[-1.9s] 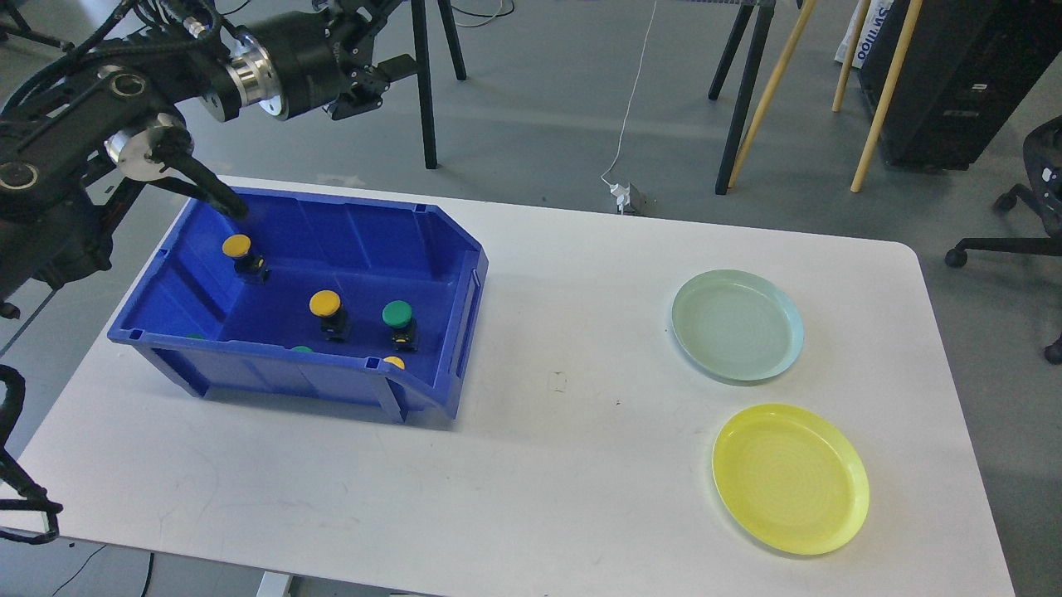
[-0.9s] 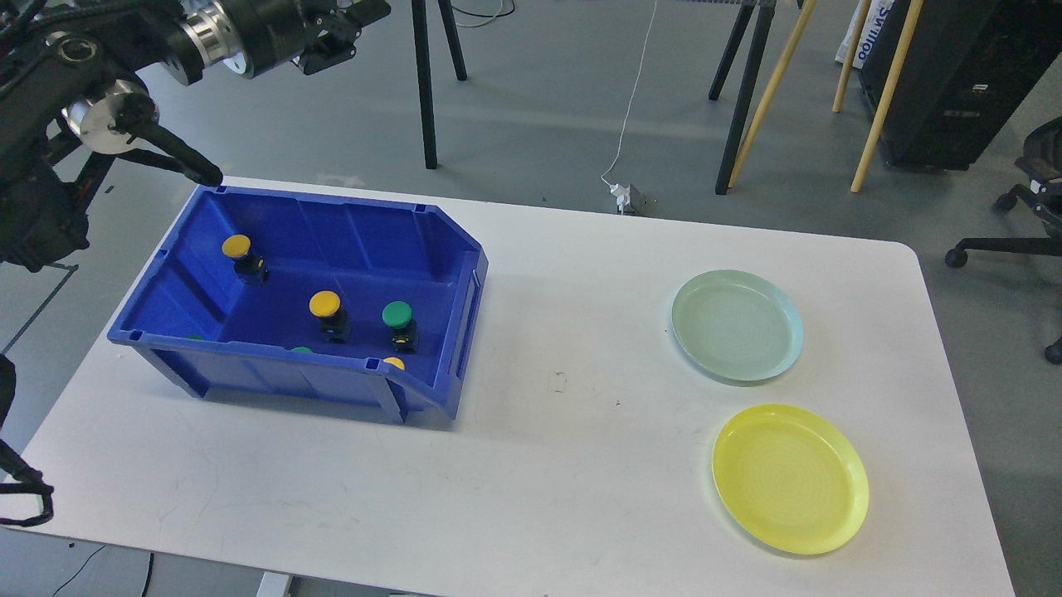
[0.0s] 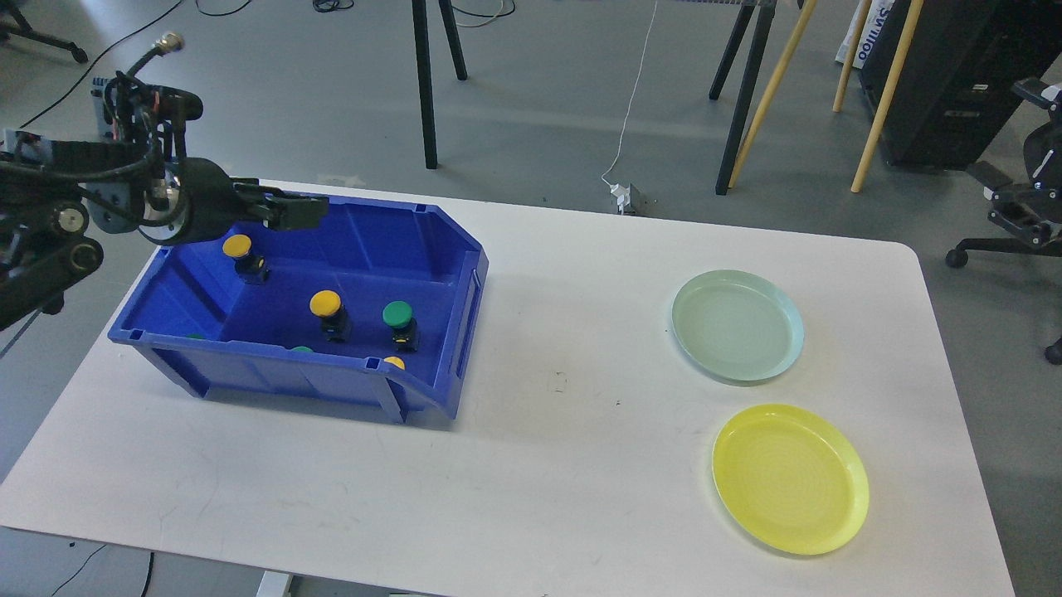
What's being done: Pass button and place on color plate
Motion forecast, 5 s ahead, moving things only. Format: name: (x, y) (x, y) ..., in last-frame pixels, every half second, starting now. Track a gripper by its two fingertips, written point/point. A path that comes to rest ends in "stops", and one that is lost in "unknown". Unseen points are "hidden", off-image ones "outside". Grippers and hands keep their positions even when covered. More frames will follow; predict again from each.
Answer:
yellow push button: (330, 317) (330, 317) (330, 317) (332, 317) (310, 284) (401, 153) (545, 35) (634, 31) (678, 35) (701, 41) (695, 40)
robot's left gripper: (316, 218)/(251, 202) (330, 295)/(270, 278) (348, 316)/(290, 302) (339, 314)/(327, 310) (323, 296)/(317, 294) (302, 145)/(295, 145) (529, 26)/(525, 34) (633, 20)/(629, 29) (680, 7)/(676, 16) (690, 34)/(686, 43) (689, 28)/(685, 38)
robot's right gripper: (1020, 86)/(976, 162) (1021, 103)/(980, 178) (1013, 114)/(975, 187) (1013, 118)/(976, 191) (995, 121)/(958, 193) (974, 72)/(927, 147) (928, 1)/(865, 83) outside/(743, 77) outside/(691, 82) outside/(684, 73) outside/(680, 49)

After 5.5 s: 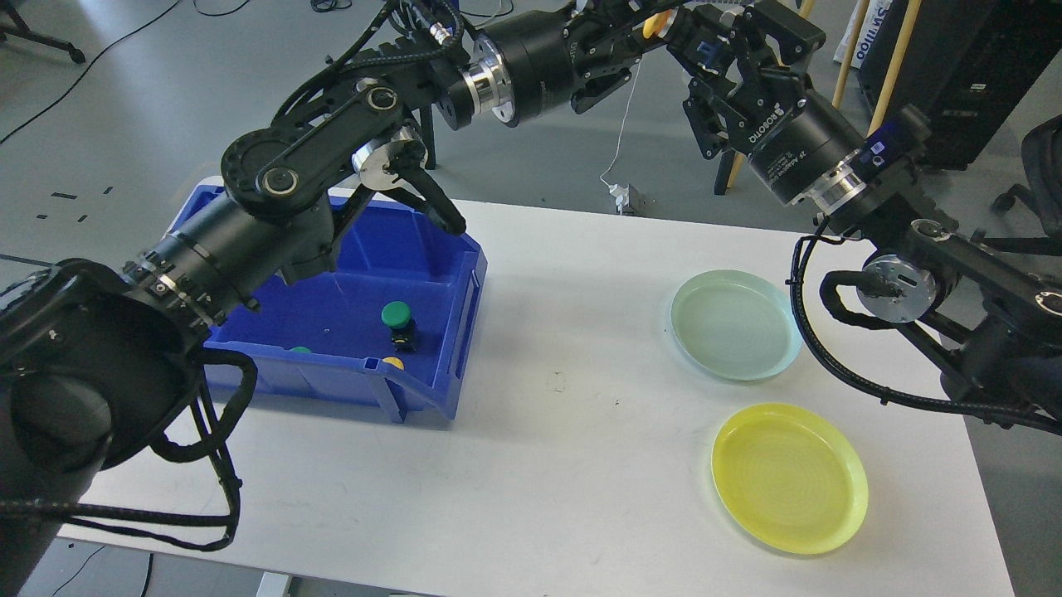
yellow push button: (689, 38) (690, 38) (758, 103) (829, 325) (803, 435) (776, 440) (770, 435) stops
green push button: (400, 325) (400, 325) (400, 325) (400, 325) (400, 325) (400, 325) (400, 325) (400, 325) (400, 325) (399, 325) (368, 301)
robot's left gripper: (685, 24)/(681, 34) outside/(650, 70) (646, 7)/(615, 83) outside/(424, 42) outside/(431, 12) (403, 14)/(379, 75) (402, 184)/(343, 170) (403, 297)/(348, 274) (412, 329)/(359, 309) (406, 329)/(384, 320) (374, 304)/(368, 302)
robot's right gripper: (681, 20)/(675, 30) (683, 20)/(678, 29) (731, 18)/(725, 27) (828, 319)/(826, 327) (821, 436)/(823, 470) (868, 352)/(863, 411) (950, 237)/(925, 301) (962, 235)/(940, 298) stops

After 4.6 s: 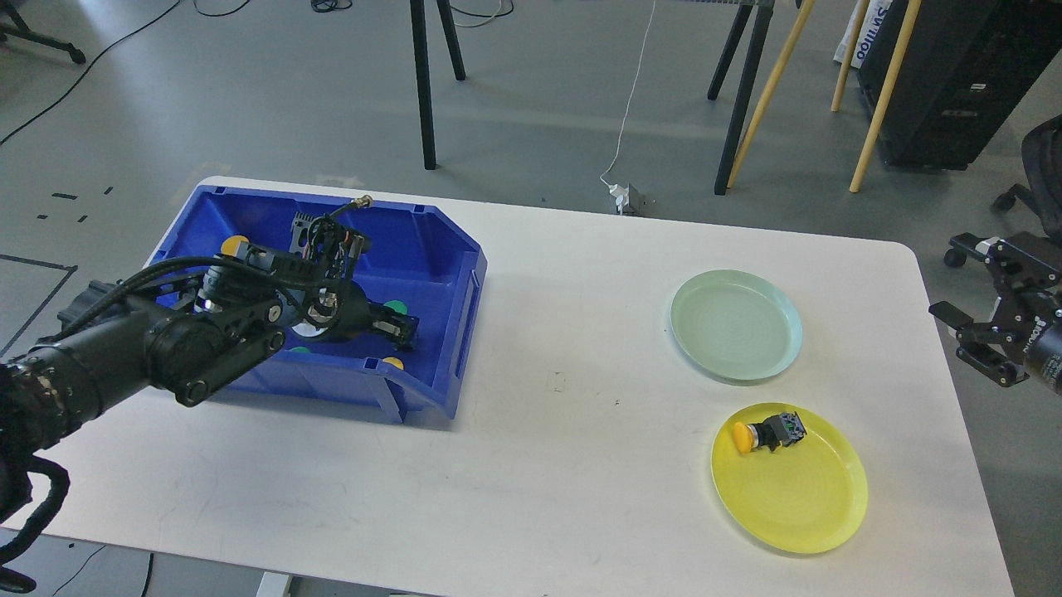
green push button: (398, 325) (355, 292) (411, 118) (618, 49) (659, 54) (697, 60) (690, 70) (685, 73) (725, 89) (797, 277) (757, 318)
robot's left gripper: (397, 323)/(390, 320) (345, 285)/(338, 282) (402, 108)/(397, 111) (612, 48)/(607, 56) (671, 63)/(665, 70) (690, 58)/(684, 65) (684, 61)/(678, 68) (668, 45)/(625, 106) (586, 34)/(547, 93) (528, 5)/(495, 67) outside/(494, 58)
robot's right gripper: (957, 240)/(935, 302) (960, 224)/(938, 288) (910, 134)/(878, 200) (822, 41)/(779, 117) (739, 30)/(695, 109) (713, 33)/(680, 92) (692, 51)/(688, 58) (696, 52)/(693, 58) (732, 71)/(730, 77) (804, 265)/(803, 271) (790, 273)/(789, 320)

